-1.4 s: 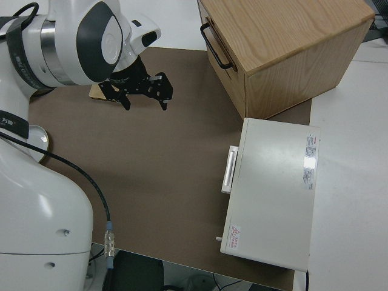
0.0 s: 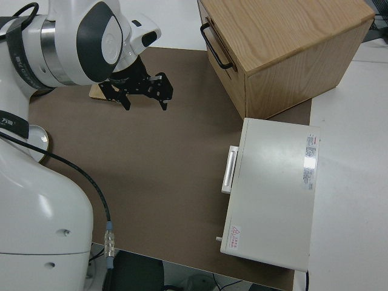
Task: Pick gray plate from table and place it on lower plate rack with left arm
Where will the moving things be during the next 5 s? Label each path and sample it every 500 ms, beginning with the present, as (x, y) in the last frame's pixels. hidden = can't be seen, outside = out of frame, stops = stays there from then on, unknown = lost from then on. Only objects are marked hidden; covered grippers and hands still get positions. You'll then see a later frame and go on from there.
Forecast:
gray plate: (30, 145) (30, 145) (30, 145) (30, 145) (30, 145) (29, 145) (28, 143) (24, 136) (21, 130) hidden hidden

